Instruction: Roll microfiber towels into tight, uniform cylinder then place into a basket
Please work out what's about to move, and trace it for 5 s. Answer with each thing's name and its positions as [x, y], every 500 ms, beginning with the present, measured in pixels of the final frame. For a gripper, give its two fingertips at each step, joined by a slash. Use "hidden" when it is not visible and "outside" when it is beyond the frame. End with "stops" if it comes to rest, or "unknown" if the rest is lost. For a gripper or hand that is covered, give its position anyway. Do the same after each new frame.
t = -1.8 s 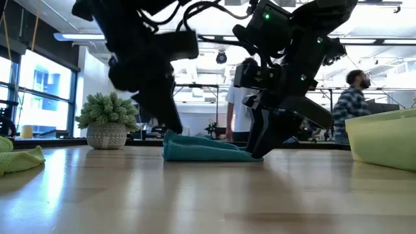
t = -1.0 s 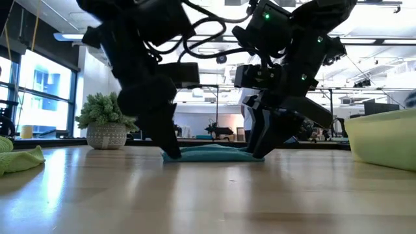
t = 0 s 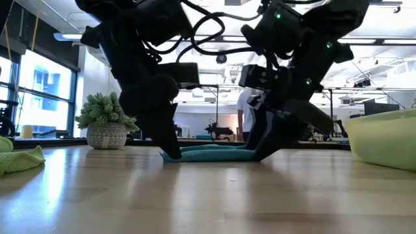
teal microfiber towel: [211, 153] [208, 152] [209, 152] [209, 153] [213, 151] [217, 149] [221, 146] [218, 149] [214, 152] [211, 155] [208, 155]
robot's left gripper: [177, 150]/[179, 151] [177, 135]/[177, 135] [178, 143]/[174, 147] [174, 152]/[174, 154] [175, 138]/[175, 138] [175, 139]/[175, 139] [179, 129]/[180, 128] [179, 138]/[179, 138] [171, 145]/[172, 145] [176, 154]/[177, 154] [175, 156]/[176, 155]
robot's right gripper: [255, 160]/[248, 152] [260, 166]/[255, 162] [256, 164]/[254, 162] [257, 165]/[255, 164] [283, 153]/[283, 153] [264, 156]/[264, 156] [276, 141]/[276, 141] [264, 147]/[264, 147] [262, 152]/[262, 152] [262, 140]/[259, 144] [270, 138]/[258, 137]

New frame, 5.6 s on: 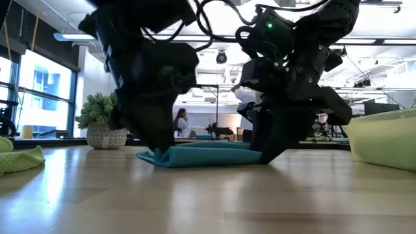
teal microfiber towel: [204, 155] [204, 154] [205, 153] [205, 152] [210, 153] [216, 155] [221, 156] [216, 156] [216, 156] [215, 157] [217, 151]
robot's left gripper: [167, 149]/[172, 146] [170, 106]/[173, 98] [190, 105]/[193, 101] [179, 147]/[180, 153] [172, 157]/[172, 157] [176, 135]/[176, 135] [169, 150]/[169, 150] [155, 162]/[155, 161] [155, 162]/[156, 162] [154, 160]/[154, 160] [156, 159]/[157, 157]
robot's right gripper: [269, 174]/[259, 172] [269, 174]/[260, 173] [264, 172]/[257, 172] [262, 171]/[257, 172] [271, 173]/[270, 174] [289, 167]/[289, 167] [284, 166]/[283, 167] [301, 141]/[280, 141] [295, 149]/[267, 136] [278, 179]/[254, 165] [273, 176]/[272, 176]

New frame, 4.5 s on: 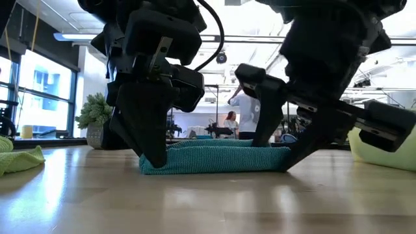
teal microfiber towel: [215, 157] [217, 151] [220, 146] [213, 149] [206, 153] [203, 154] [203, 155] [200, 151] [203, 151] [210, 154] [213, 155]
robot's left gripper: [154, 160]/[154, 160] [156, 159]/[157, 157] [161, 158]/[163, 155] [179, 147]/[180, 145] [155, 114]/[158, 108] [184, 82]/[179, 72] [176, 124]/[174, 122] [165, 152]/[166, 152] [153, 146]/[153, 146] [157, 164]/[157, 164] [161, 163]/[161, 163]
robot's right gripper: [278, 179]/[254, 165] [273, 176]/[272, 176] [269, 128]/[269, 128] [260, 178]/[260, 178] [261, 183]/[261, 183] [259, 182]/[259, 182] [259, 182]/[259, 182] [260, 182]/[260, 182] [268, 182]/[268, 182] [296, 123]/[281, 133] [302, 142]/[276, 132]

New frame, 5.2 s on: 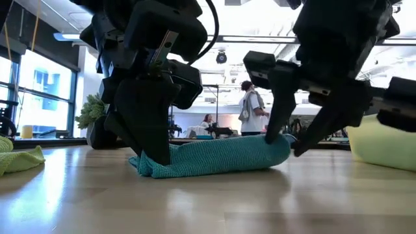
teal microfiber towel: [213, 156] [204, 159] [201, 151] [210, 146] [219, 148] [222, 154] [214, 154] [208, 157] [203, 158] [199, 155] [207, 146]
robot's left gripper: [162, 163]/[162, 163] [164, 162]/[164, 162] [160, 123]/[167, 108] [201, 56]/[203, 39] [200, 113]/[200, 114] [185, 156]/[189, 154] [172, 167]/[173, 166] [173, 167]/[173, 166] [174, 164]/[176, 162] [171, 141]/[175, 132] [164, 106]/[163, 94]
robot's right gripper: [291, 152]/[267, 141] [265, 173]/[248, 161] [262, 179]/[261, 178] [281, 172]/[281, 172] [279, 166]/[279, 167] [279, 161]/[276, 164] [305, 108]/[287, 107] [275, 157]/[261, 147] [272, 170]/[247, 152] [264, 179]/[260, 177] [278, 179]/[278, 180]

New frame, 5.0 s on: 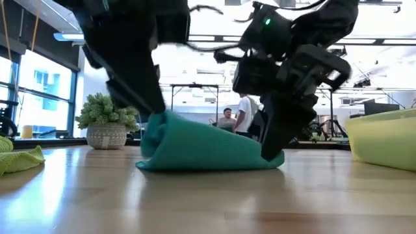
teal microfiber towel: [207, 146] [212, 146] [215, 153] [217, 152] [218, 152] [214, 155] [207, 152] [211, 143] [222, 151] stops
robot's left gripper: [164, 106]/[163, 94] [188, 65]/[186, 59] [191, 125]/[191, 128] [170, 170]/[179, 172] [170, 172]/[182, 172] [172, 172]/[183, 171] [171, 126]/[180, 112] [203, 75]/[210, 65] [194, 144]/[198, 152] [188, 167]/[195, 172] [186, 168]/[195, 173]
robot's right gripper: [278, 179]/[278, 180] [277, 175]/[277, 175] [276, 174]/[275, 175] [276, 152]/[272, 156] [302, 109]/[278, 106] [268, 164]/[252, 150] [266, 180]/[260, 176] [278, 179]/[276, 179] [282, 174]/[281, 175] [294, 140]/[280, 147] [286, 113]/[267, 107]

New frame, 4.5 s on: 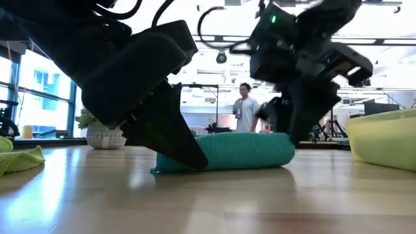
teal microfiber towel: [224, 152] [221, 153] [218, 153] [215, 153] [212, 148] [231, 134] [265, 114] [291, 98] hidden hidden hidden
robot's left gripper: [188, 167]/[195, 172] [186, 168]/[195, 173] [186, 169]/[195, 173] [187, 162]/[195, 166] [169, 116]/[171, 110] [169, 55]/[175, 37] [159, 65]/[165, 58] [149, 73]/[155, 69] [149, 75]/[155, 71] [154, 77]/[160, 75] [154, 78]/[160, 76]
robot's right gripper: [294, 140]/[280, 147] [286, 113]/[267, 107] [249, 156]/[236, 144] [237, 161]/[227, 150] [238, 177]/[234, 173] [241, 173]/[241, 172] [265, 134]/[265, 134] [321, 83]/[321, 83] outside outside outside

